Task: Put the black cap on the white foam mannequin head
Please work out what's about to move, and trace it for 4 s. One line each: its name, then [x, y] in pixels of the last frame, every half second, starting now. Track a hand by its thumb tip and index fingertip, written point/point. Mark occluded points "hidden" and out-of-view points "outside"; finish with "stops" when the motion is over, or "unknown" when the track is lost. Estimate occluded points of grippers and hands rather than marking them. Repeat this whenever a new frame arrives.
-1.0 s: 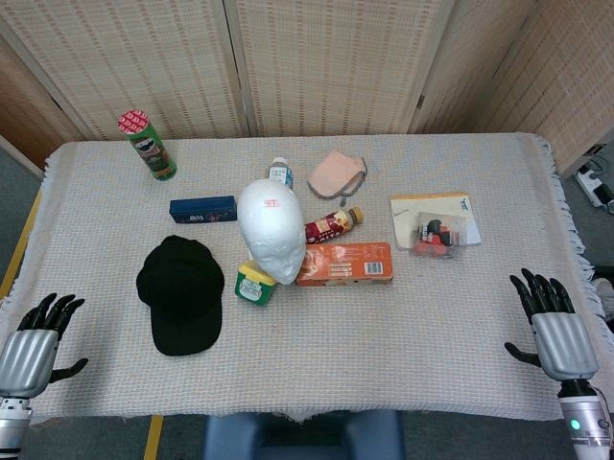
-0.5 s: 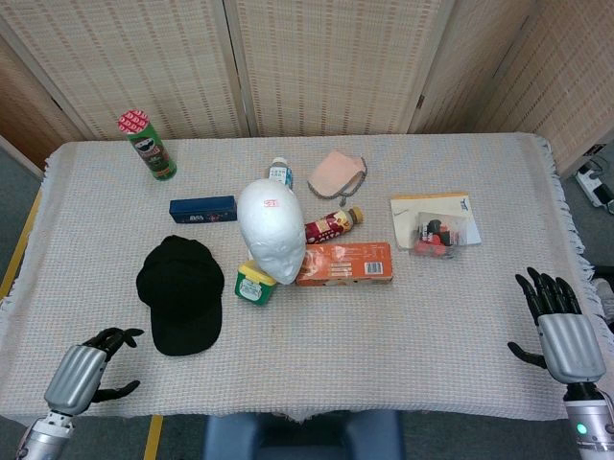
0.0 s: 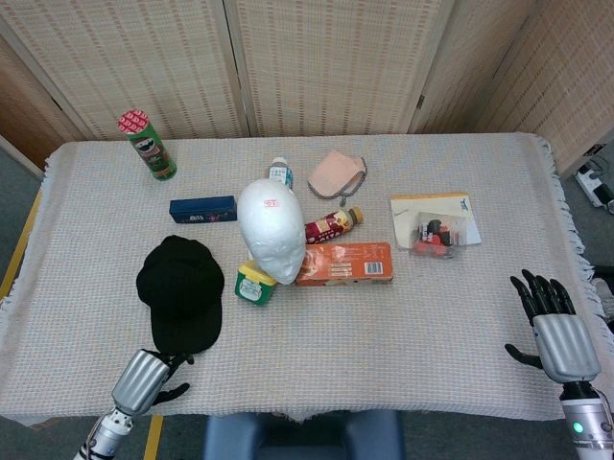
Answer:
black cap: [181, 294] [181, 294] [181, 294] [177, 286] [149, 244] [164, 185] [251, 192] [272, 224] [274, 239]
left robot hand: [189, 385]/[192, 361] [195, 356]/[198, 338] [188, 347]/[190, 332] [174, 337]/[176, 322] [137, 279]/[126, 270] [158, 223]/[147, 214] [247, 234]/[244, 223] [273, 275]/[277, 265] [225, 302]/[238, 261]
right robot hand: [506, 345]/[510, 277] [504, 347]/[508, 279] [504, 349]/[507, 280] [500, 352]/[503, 282] [500, 356]/[503, 285] [508, 354]/[513, 282] [522, 349]/[535, 276] [527, 349]/[543, 276] [525, 351]/[538, 278]

